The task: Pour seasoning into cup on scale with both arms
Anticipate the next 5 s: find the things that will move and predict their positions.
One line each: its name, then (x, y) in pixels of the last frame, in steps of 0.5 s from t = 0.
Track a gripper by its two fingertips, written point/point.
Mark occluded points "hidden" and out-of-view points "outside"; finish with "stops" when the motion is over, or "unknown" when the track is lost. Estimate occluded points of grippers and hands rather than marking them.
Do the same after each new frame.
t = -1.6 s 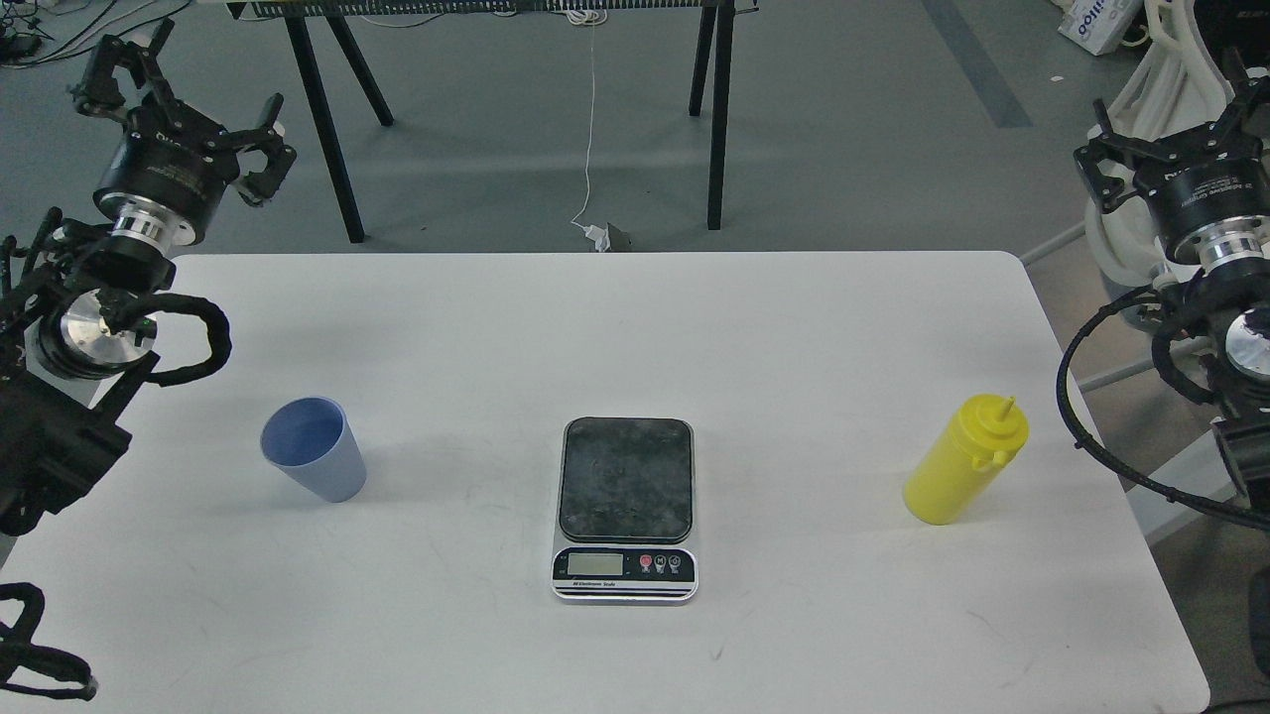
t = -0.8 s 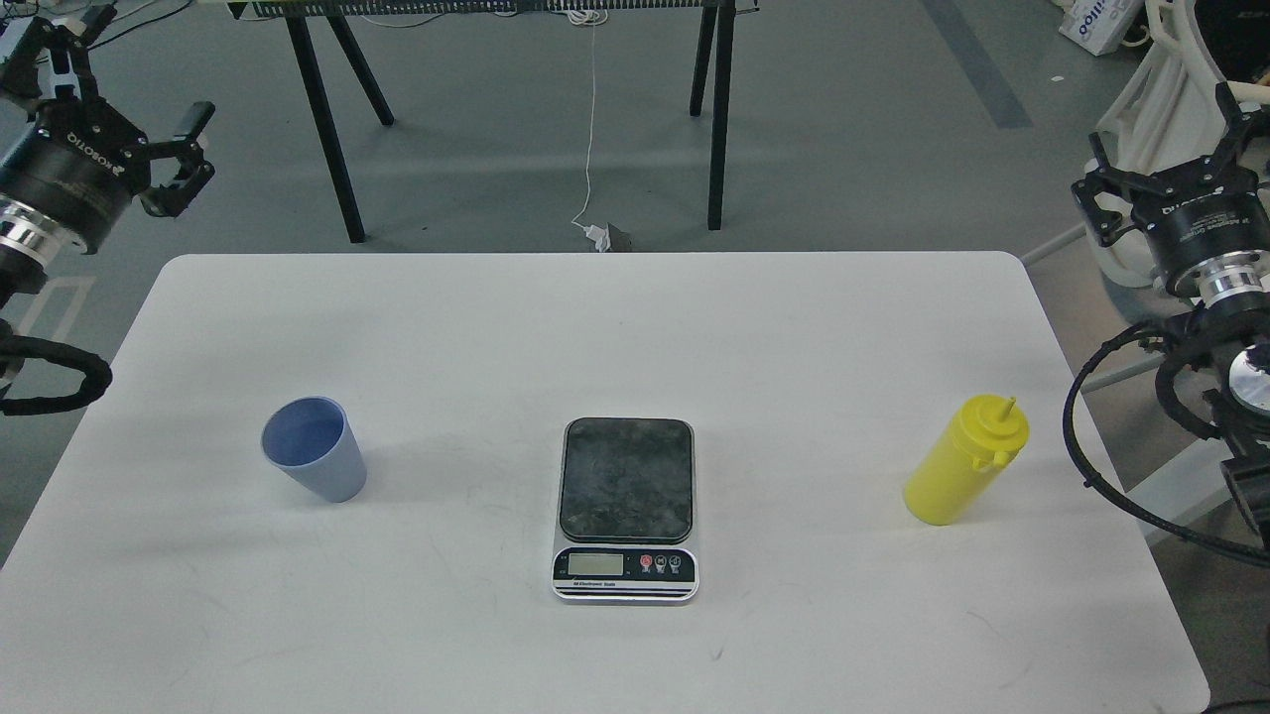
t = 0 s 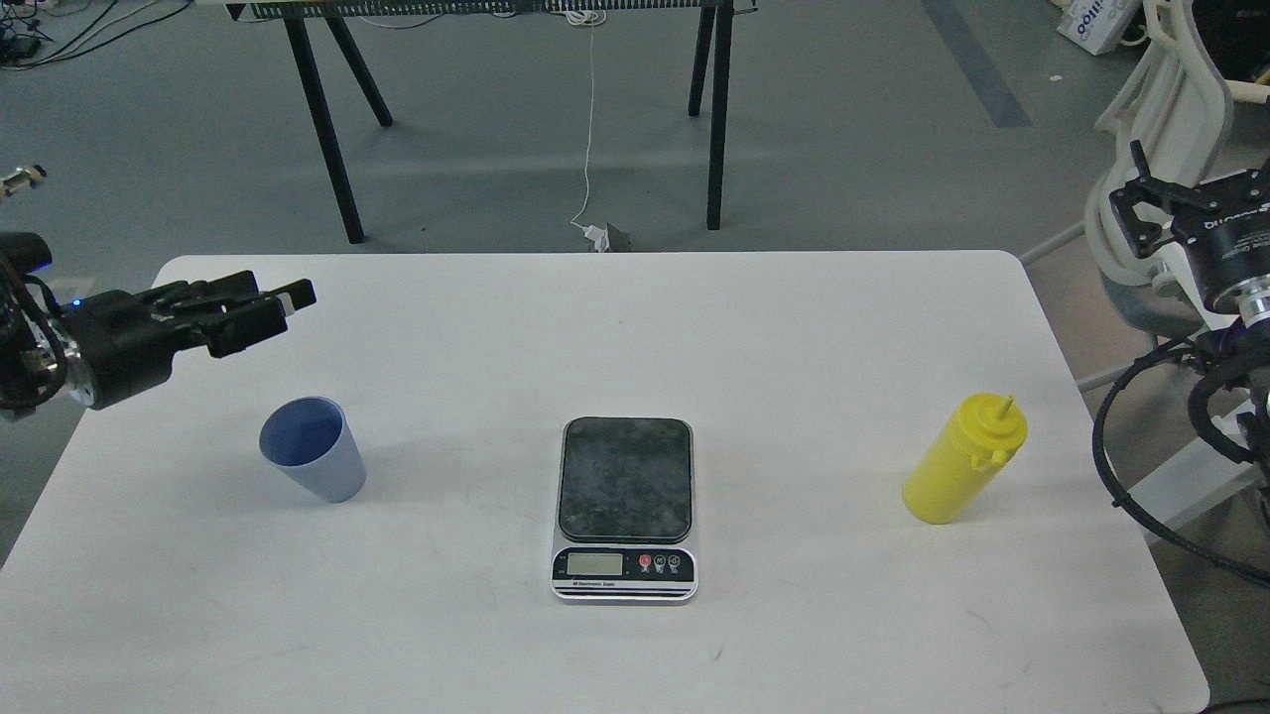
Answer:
blue plastic cup: (314, 448) (315, 448) (330, 425) (438, 365) (631, 392) (628, 436) stops
robot's left gripper: (305, 276)/(254, 269) (309, 420)/(267, 399) (303, 411)/(300, 410) (393, 298)/(391, 297) (652, 374)/(650, 370) (626, 404)/(623, 397) (637, 432)/(606, 378) (653, 70)/(625, 125) outside outside/(373, 32) outside/(373, 25)
robot's right gripper: (1268, 98)/(1143, 137) outside/(1150, 133) (1267, 110)/(1142, 149) outside/(1168, 171) outside/(1260, 195) outside outside outside/(1220, 307) (1157, 513)/(1049, 523) (1040, 510)/(948, 516) (997, 475)/(915, 483)

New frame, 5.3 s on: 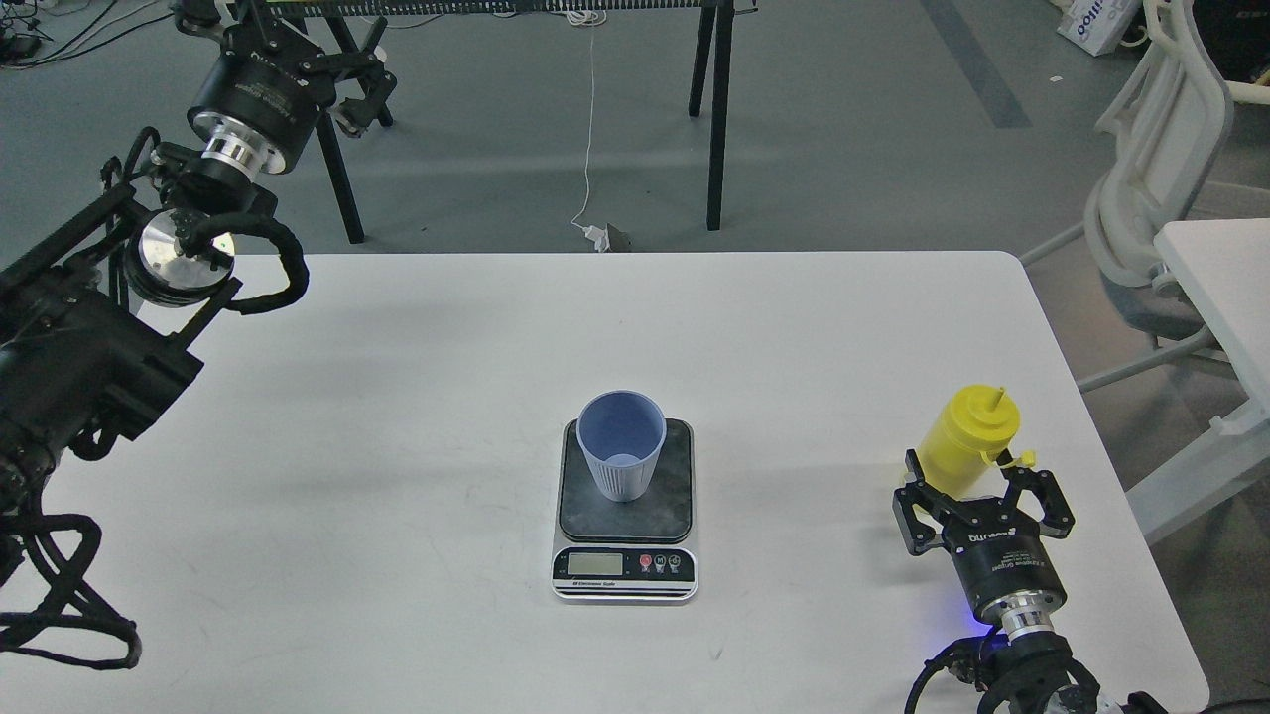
yellow squeeze bottle: (962, 444) (958, 401) (942, 190) (813, 115) (645, 153) (601, 276) (611, 297) (739, 179) (825, 221) (893, 326) (955, 432)
robot's left gripper: outside/(374, 22) outside/(370, 19) outside/(355, 14) outside/(352, 36) outside/(325, 32) outside/(319, 31) outside/(314, 27) outside/(307, 26) outside/(292, 26) outside/(289, 36) outside/(277, 29)
robot's right gripper: (989, 439)/(924, 446) (978, 384)/(944, 388) (993, 155)/(960, 181) (796, 100)/(794, 127) (591, 172)/(610, 177) (587, 307)/(604, 298) (595, 319)/(613, 310) (679, 161)/(685, 182) (925, 187)/(900, 211) (962, 323)/(932, 332) (972, 406)/(938, 413)

